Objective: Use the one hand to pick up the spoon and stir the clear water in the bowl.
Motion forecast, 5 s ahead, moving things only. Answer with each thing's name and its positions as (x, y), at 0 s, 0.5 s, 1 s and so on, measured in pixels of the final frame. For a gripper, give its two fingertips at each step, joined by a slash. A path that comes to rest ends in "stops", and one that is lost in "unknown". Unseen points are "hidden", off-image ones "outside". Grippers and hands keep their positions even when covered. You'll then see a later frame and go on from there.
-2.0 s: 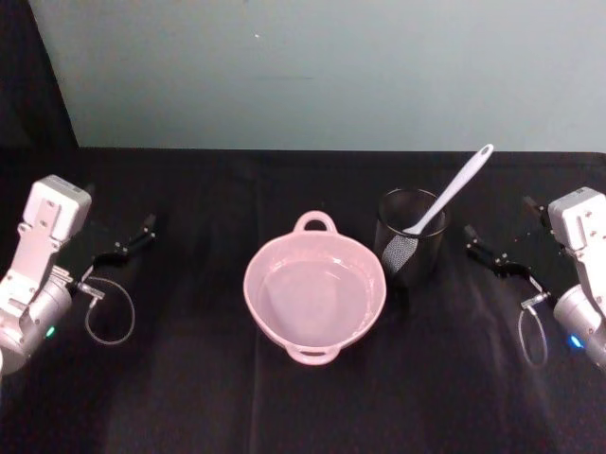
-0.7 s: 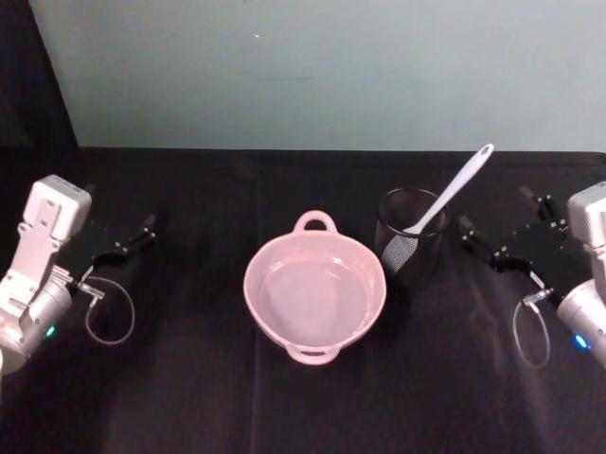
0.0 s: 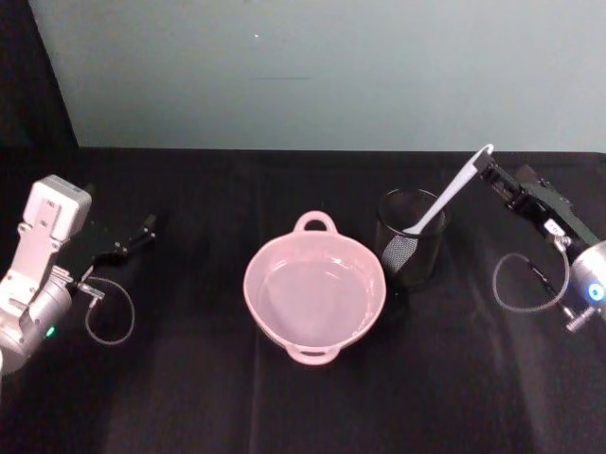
light gray spatula spoon: (435, 210) (435, 210) (435, 210) (435, 210) (434, 210) (434, 208) (437, 193) (435, 155) (383, 190) (355, 261) (334, 282)
robot's right gripper: (478, 160)/(519, 171) (456, 154)/(491, 171) (447, 151)/(483, 167) (443, 152)/(479, 168) (450, 154)/(472, 164) (461, 159)/(466, 162) (465, 142)/(470, 143) (467, 73)/(475, 70) (386, 143)/(392, 138) (357, 214)/(362, 208) (332, 242)/(337, 235)

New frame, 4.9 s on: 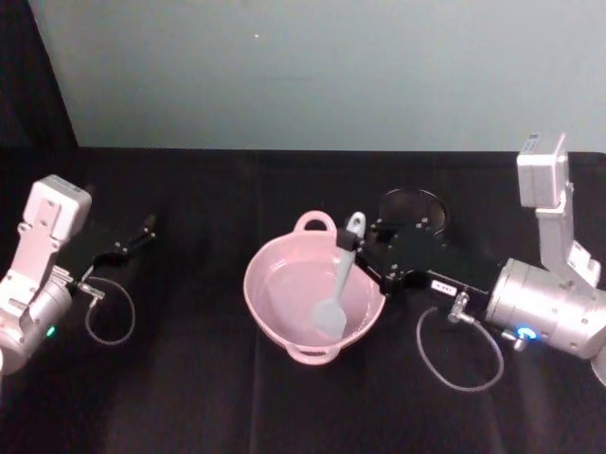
light gray spatula spoon: (340, 282) (310, 282) (300, 235) (327, 224) (324, 260) (292, 249) (287, 232) (304, 222) (293, 236) (283, 251) (301, 241)
robot's right gripper: (339, 238)/(344, 231) (300, 238)/(305, 232) (294, 184)/(300, 179) (326, 174)/(331, 168) (314, 226)/(320, 220) (267, 221)/(272, 215) (273, 183)/(279, 177) (311, 170)/(317, 165) (311, 207)/(317, 200) (274, 213)/(280, 207) (282, 184)/(288, 179)

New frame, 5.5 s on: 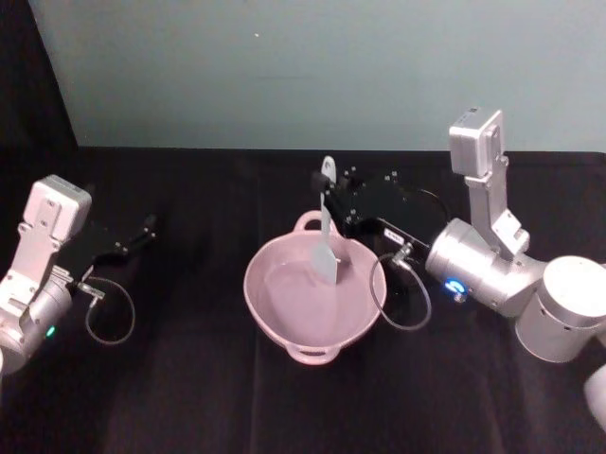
light gray spatula spoon: (326, 225) (312, 262) (281, 262) (308, 240) (315, 247) (311, 270) (294, 264) (304, 234) (336, 234) (349, 255) (343, 269)
robot's right gripper: (315, 180)/(321, 174) (299, 217)/(305, 211) (266, 214)/(272, 208) (286, 182)/(292, 177) (314, 189)/(320, 183) (286, 217)/(292, 211) (260, 211)/(267, 205) (282, 177)/(289, 172) (317, 176)/(324, 171) (337, 199)/(344, 194) (344, 222)/(351, 217)

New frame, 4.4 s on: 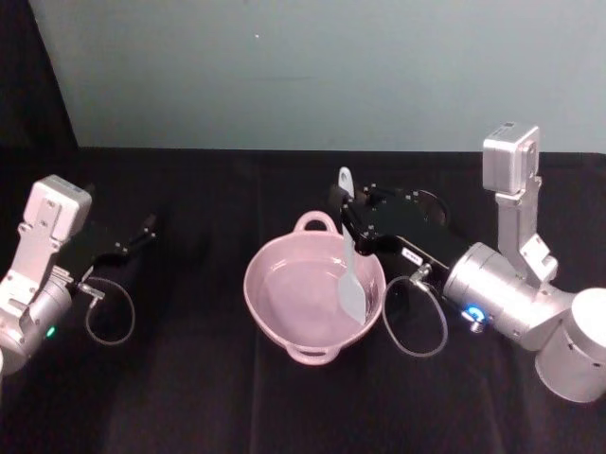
light gray spatula spoon: (348, 252) (349, 267) (318, 280) (316, 255) (319, 236) (332, 247) (305, 275) (289, 265) (309, 242) (319, 256) (300, 259)
robot's right gripper: (333, 194)/(340, 189) (346, 221)/(353, 215) (314, 231)/(320, 225) (290, 211)/(296, 206) (317, 181)/(324, 176) (330, 206)/(337, 201) (294, 239)/(300, 233) (268, 215)/(275, 209) (292, 186)/(298, 181) (314, 211)/(320, 205) (274, 217)/(280, 211)

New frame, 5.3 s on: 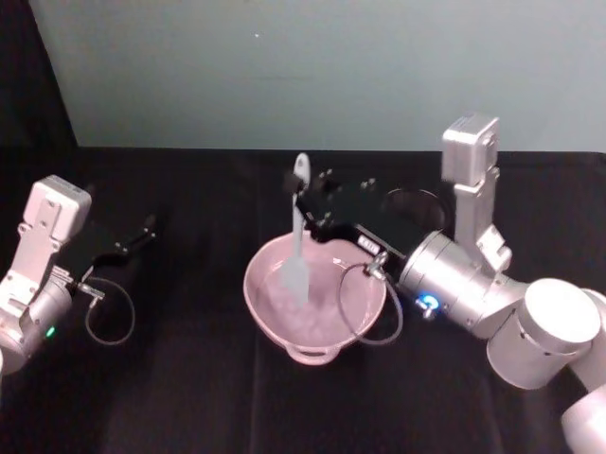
light gray spatula spoon: (297, 234) (349, 180) (419, 141) (449, 136) (451, 152) (445, 171) (438, 191) (435, 202) (435, 207) stops
robot's right gripper: (291, 175)/(298, 170) (351, 112)/(359, 109) (455, 65)/(463, 66) (510, 63)/(517, 66) (497, 89)/(503, 92) (479, 113)/(485, 116) (472, 135)/(478, 139) (467, 148)/(473, 151) (466, 155)/(472, 158) (464, 159)/(470, 162) (459, 154)/(474, 162)

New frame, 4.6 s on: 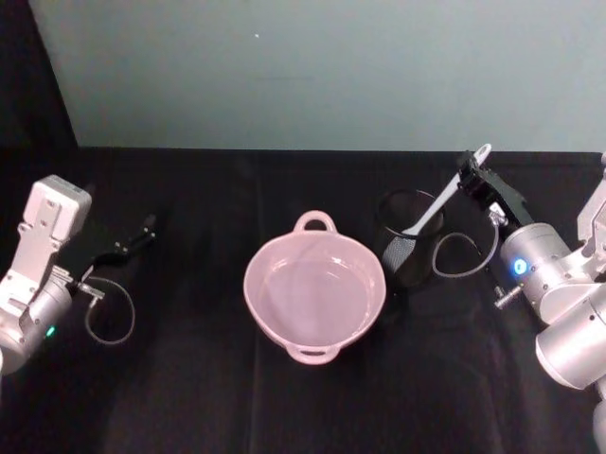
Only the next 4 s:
robot's right gripper: (464, 158)/(470, 161) (457, 153)/(476, 162) (454, 149)/(494, 169) (476, 159)/(523, 178) (536, 175)/(589, 189) (552, 190)/outside (533, 207)/(592, 208) stops

